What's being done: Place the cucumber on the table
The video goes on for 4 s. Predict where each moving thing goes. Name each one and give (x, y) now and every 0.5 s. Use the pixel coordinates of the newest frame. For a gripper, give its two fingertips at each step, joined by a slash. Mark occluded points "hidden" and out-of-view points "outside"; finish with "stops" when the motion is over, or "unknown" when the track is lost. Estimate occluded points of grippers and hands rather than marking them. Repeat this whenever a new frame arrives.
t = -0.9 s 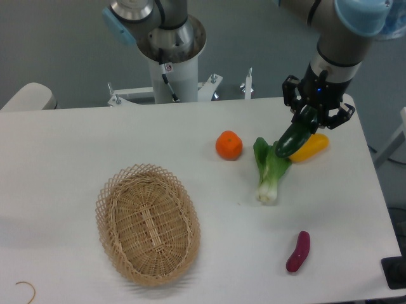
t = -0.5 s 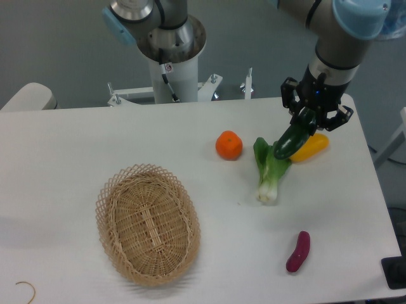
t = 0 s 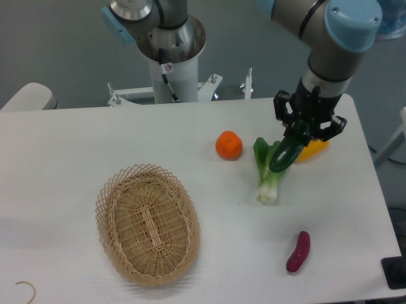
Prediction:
dark green cucumber: (291, 145) (253, 201) (241, 230) (234, 245) (232, 245) stops
gripper: (305, 145)/(286, 136) (265, 196)/(246, 190) (246, 240)/(228, 233) (245, 247)/(230, 238) (244, 247)/(229, 238) (244, 246)/(227, 237) (253, 249)/(221, 232) (284, 242)/(245, 225) (339, 173)/(297, 156)

